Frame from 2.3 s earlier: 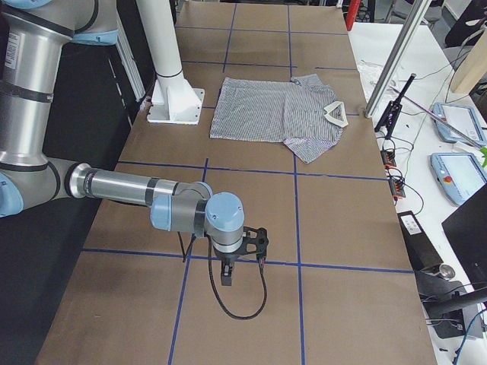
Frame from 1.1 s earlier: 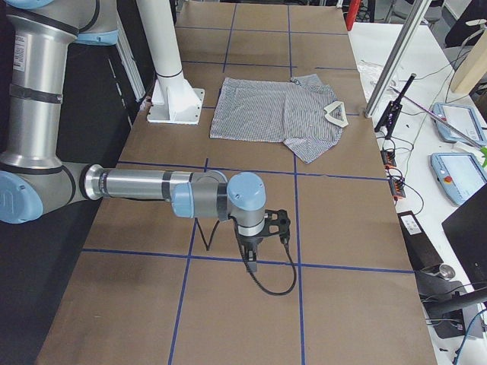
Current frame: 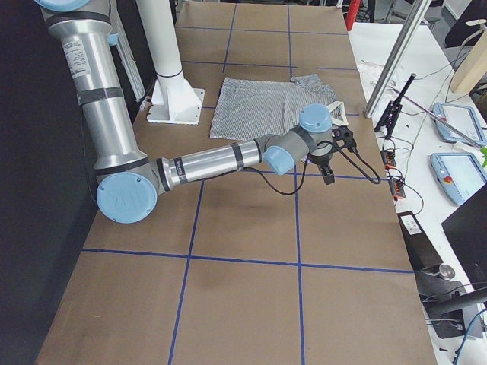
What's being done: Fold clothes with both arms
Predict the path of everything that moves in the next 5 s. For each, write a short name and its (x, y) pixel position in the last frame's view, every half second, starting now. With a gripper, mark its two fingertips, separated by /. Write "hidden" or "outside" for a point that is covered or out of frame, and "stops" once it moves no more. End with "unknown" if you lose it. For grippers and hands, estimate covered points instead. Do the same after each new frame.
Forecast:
robot's left gripper: outside outside outside outside outside outside outside outside outside outside (306, 8)/(297, 14)
robot's right gripper: (317, 160)/(326, 181) (314, 139)/(317, 156) (308, 153)/(308, 163) (309, 156)/(309, 164) (309, 159)/(309, 166) (310, 160)/(310, 160) (312, 139)/(312, 139) (311, 117)/(311, 117) (311, 112)/(311, 113) (314, 104)/(310, 113) (319, 111)/(319, 124)

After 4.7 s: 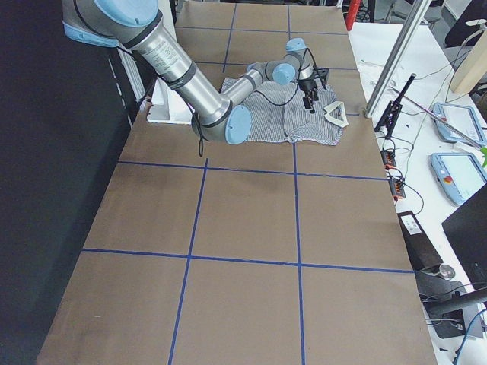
robot's left gripper: outside (307, 20)/(298, 25) (316, 43)/(313, 48) (319, 61)/(318, 65) (317, 71)/(317, 75) (316, 75)/(316, 78) (316, 75)/(316, 78) (315, 77)/(315, 79) (315, 79)/(315, 79) (318, 78)/(318, 78) (313, 91)/(313, 91)
robot's right gripper: (317, 102)/(313, 114) (320, 118)/(321, 133) (316, 141)/(321, 159) (314, 147)/(319, 165) stops

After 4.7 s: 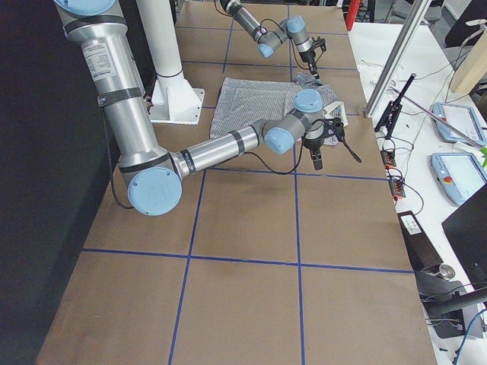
robot's left gripper: (317, 81)/(317, 81) (312, 96)/(312, 96) (310, 93)/(309, 99) (297, 77)/(294, 85) (276, 61)/(272, 67) (249, 66)/(248, 70) (234, 74)/(233, 77) (229, 76)/(229, 80) stops
robot's right gripper: (313, 150)/(318, 169) (313, 150)/(318, 168) (314, 146)/(318, 165) (295, 126)/(294, 144) (249, 116)/(244, 132) (225, 113)/(219, 126) stops

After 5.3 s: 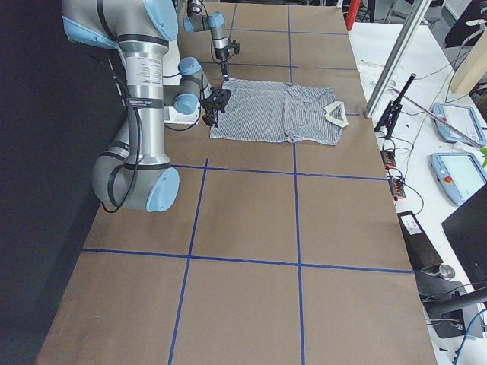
striped polo shirt: (277, 112) (277, 112) (277, 112) (277, 112) (277, 112) (277, 112) (277, 112) (271, 109) (264, 104) (259, 101) (266, 103)
robot's left gripper: (228, 81)/(227, 83) (228, 81)/(228, 81) (227, 81)/(227, 81) (227, 79)/(227, 80) (227, 79)/(227, 80) (227, 79)/(227, 80) (227, 79)/(227, 80) (227, 79)/(227, 80) (222, 71)/(222, 71) (210, 41)/(210, 41) (227, 43)/(227, 43)
robot's right gripper: (224, 114)/(217, 127) (223, 114)/(216, 127) (219, 121)/(213, 130) (217, 127)/(212, 135) (215, 129)/(211, 137) (215, 131)/(211, 139) (215, 132)/(211, 138) (214, 134)/(214, 135) (215, 121)/(215, 122) (206, 101)/(206, 101) (218, 97)/(218, 97)

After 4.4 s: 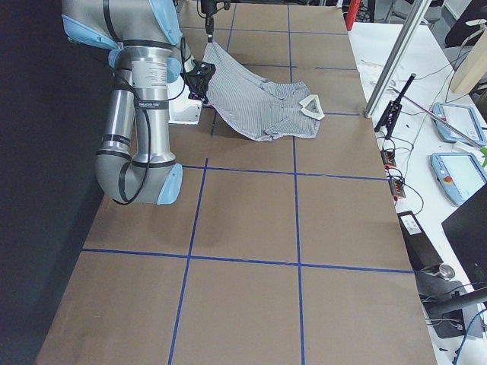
striped polo shirt: (258, 101) (265, 103) (271, 105) (278, 106) stops
robot's left gripper: (211, 44)/(211, 44) (222, 44)/(222, 44) (250, 41)/(250, 41) (279, 48)/(279, 48) (294, 65)/(294, 65) (296, 73)/(296, 74) (292, 69)/(292, 73) (272, 68)/(269, 75) (255, 78)/(253, 84) (251, 81)/(250, 86) (251, 83)/(251, 84)
robot's right gripper: (207, 103)/(207, 103) (213, 98)/(213, 98) (241, 96)/(241, 96) (273, 103)/(273, 103) (294, 124)/(294, 124) (299, 132)/(299, 133) (302, 129)/(299, 135) (305, 125)/(304, 139) stops

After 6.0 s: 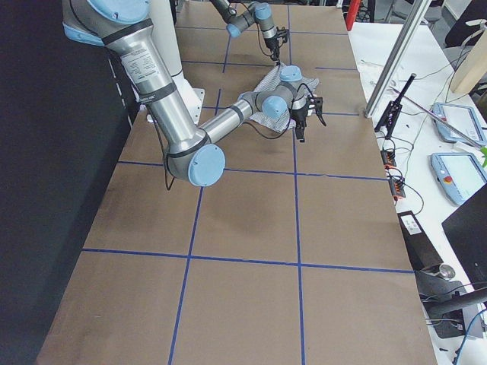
striped polo shirt: (281, 98) (295, 87) (300, 86) (302, 86) (302, 87) (302, 88) (302, 88) (299, 94) (295, 100) (292, 105) (290, 109)
robot's left gripper: (279, 66)/(279, 66) (318, 63)/(318, 64) (331, 61)/(330, 63) (335, 46)/(331, 57) (335, 43)/(331, 54) stops
robot's right gripper: (304, 128)/(303, 142) (304, 125)/(302, 139) (302, 121)/(300, 136) (302, 110)/(297, 124) (307, 98)/(301, 108) (305, 100)/(300, 108) (304, 104)/(300, 110) (302, 107)/(301, 108) (290, 118)/(289, 119) (277, 129)/(276, 129) (274, 125)/(272, 132)

